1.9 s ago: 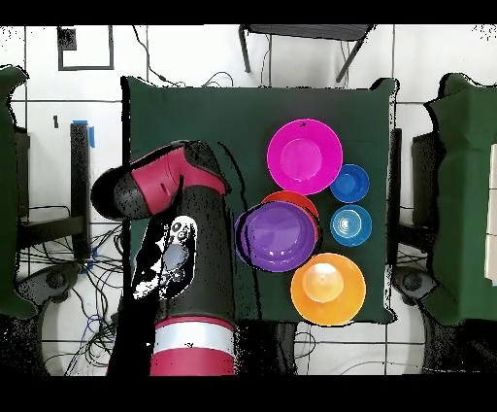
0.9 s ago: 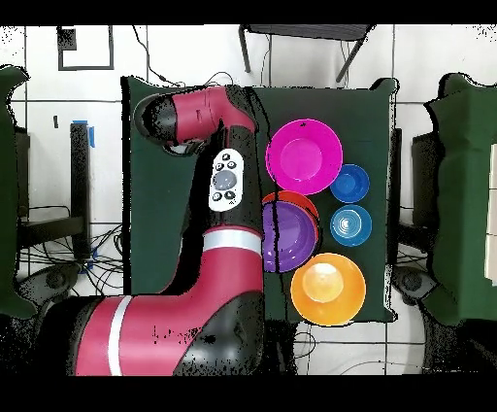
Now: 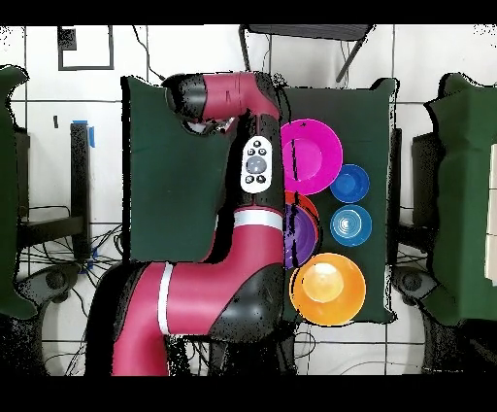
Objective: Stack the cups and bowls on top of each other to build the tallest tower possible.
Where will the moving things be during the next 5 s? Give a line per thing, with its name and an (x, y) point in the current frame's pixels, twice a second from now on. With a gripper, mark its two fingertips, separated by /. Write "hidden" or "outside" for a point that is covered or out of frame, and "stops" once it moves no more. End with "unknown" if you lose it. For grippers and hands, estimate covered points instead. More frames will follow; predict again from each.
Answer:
gripper: (219, 118)/(231, 126) (217, 116)/(229, 124) (218, 111)/(231, 119) (236, 102)/(248, 111) (252, 114)/(264, 124) (266, 130)/(277, 139) (284, 129)/(296, 137) (289, 124)/(301, 132) (287, 135)/(298, 143) (283, 135)/(293, 142) (285, 135)/(293, 140)

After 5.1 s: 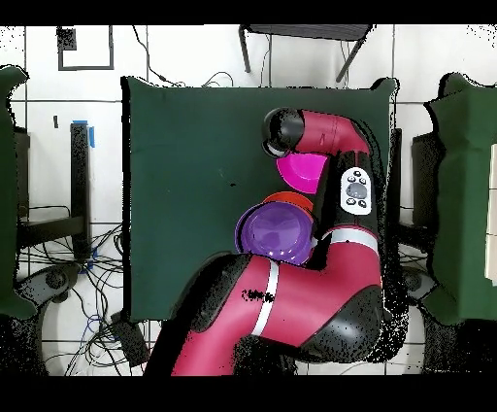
pink bowl: (315, 156) (315, 156) (316, 157) (317, 157) (318, 158) (318, 158) (322, 155) (320, 145) (315, 132) (317, 117) (313, 105)
gripper: (286, 135)/(293, 140) (288, 136)/(293, 139) (288, 138)/(292, 140) (288, 139)/(292, 142) (290, 139)/(293, 141) (293, 139)/(294, 140) (293, 141)/(293, 141) (283, 135)/(283, 135) (277, 125)/(277, 125) (279, 113)/(279, 113) (277, 99)/(277, 99)

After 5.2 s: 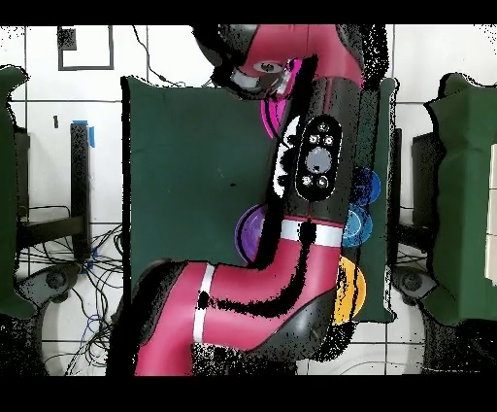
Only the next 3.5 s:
pink bowl: (310, 101) (303, 94) (296, 102) (281, 132) (283, 172) (283, 212) (284, 236) (283, 252)
gripper: (274, 96)/(274, 96) (266, 87)/(266, 87) (254, 92)/(254, 92) (243, 120)/(243, 120) (248, 145)/(248, 145) (244, 188)/(244, 188) (240, 216)/(240, 216) (238, 233)/(238, 233)

